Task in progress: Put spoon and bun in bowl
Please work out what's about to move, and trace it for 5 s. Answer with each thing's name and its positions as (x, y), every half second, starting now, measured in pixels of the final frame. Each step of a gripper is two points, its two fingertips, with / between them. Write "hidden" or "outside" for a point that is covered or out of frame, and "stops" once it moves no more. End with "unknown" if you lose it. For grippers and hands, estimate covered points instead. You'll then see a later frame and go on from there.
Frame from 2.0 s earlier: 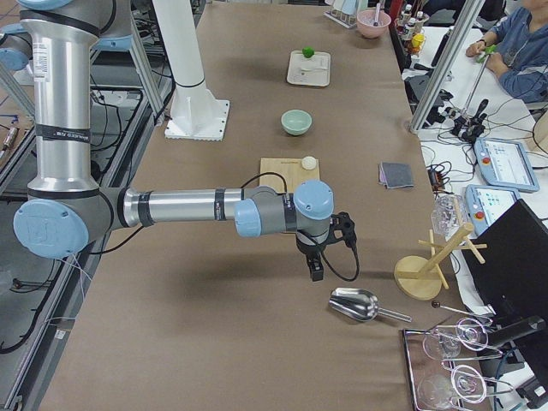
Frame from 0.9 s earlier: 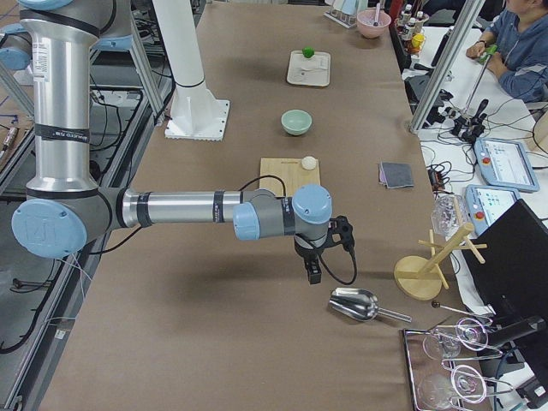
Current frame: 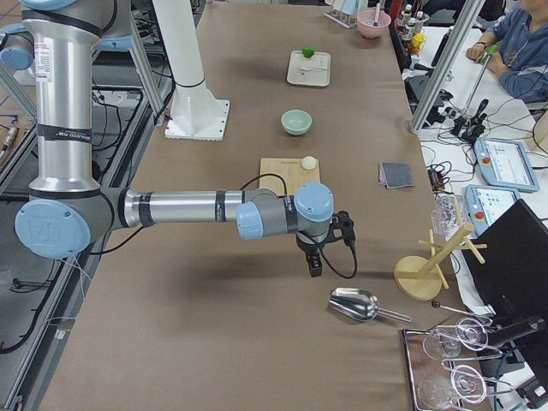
robot's left gripper: outside outside outside/(310, 3) (317, 18)/(315, 24) (318, 42)/(317, 49) (317, 56)/(316, 64) (315, 62)/(313, 69) (314, 65)/(313, 71) (314, 69)/(314, 70) (316, 69)/(316, 69) (316, 79)/(316, 80)
robot's right gripper: (306, 241)/(313, 269) (306, 224)/(316, 249) (306, 203)/(314, 227) (305, 174)/(312, 197) (304, 157)/(311, 177) (304, 153)/(311, 171) (307, 151)/(314, 168) stops

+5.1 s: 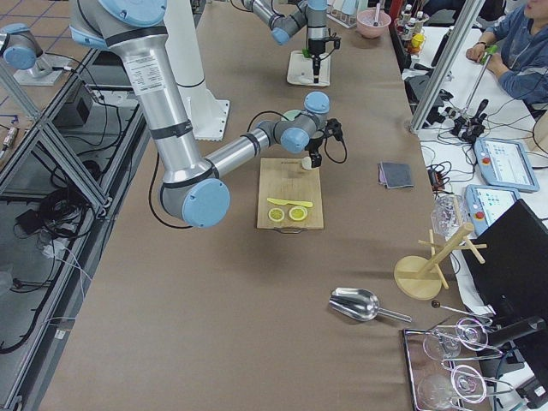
white round bun: (309, 163) (309, 163) (309, 163) (310, 159) (312, 150) (313, 136) (306, 123) (295, 124) (290, 124) stops
white spoon: (310, 80) (306, 92) (301, 104) (298, 110) (299, 117) (302, 125) stops
robot's left gripper: (314, 84)/(314, 84) (309, 98)/(309, 98) (306, 107)/(306, 107) (302, 114)/(302, 115) (302, 115)/(302, 117) (303, 96)/(302, 101) (303, 66)/(299, 70) (303, 65)/(300, 69) (307, 59)/(304, 64) (315, 35)/(310, 39) (310, 16)/(306, 21)
robot's right gripper: (307, 150)/(313, 166) (307, 153)/(312, 166) (308, 157)/(311, 162) (310, 158)/(310, 159) (314, 150)/(314, 150) (315, 135)/(315, 136) (306, 116)/(306, 117) (301, 108)/(302, 117) (300, 119)/(303, 137) (314, 162)/(321, 181) (328, 192)/(336, 215)

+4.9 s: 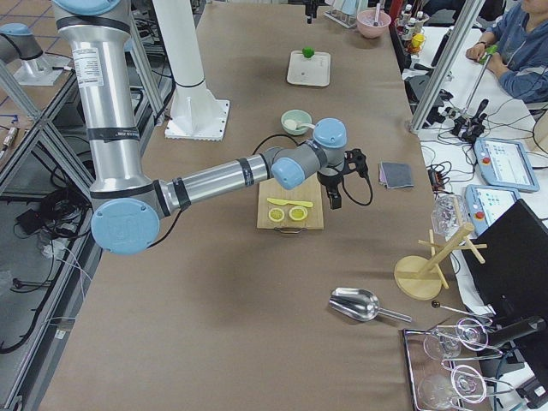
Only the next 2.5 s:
robot's left gripper: (313, 20)/(308, 25) (306, 13)/(303, 18) (306, 12)/(303, 18) (307, 8)/(305, 13) (303, 4)/(301, 9) (301, 2)/(300, 7)
robot's right gripper: (326, 184)/(333, 206) (326, 210)/(335, 235) (320, 234)/(330, 260) (318, 246)/(328, 274) (319, 247)/(329, 274) (320, 250)/(329, 278)

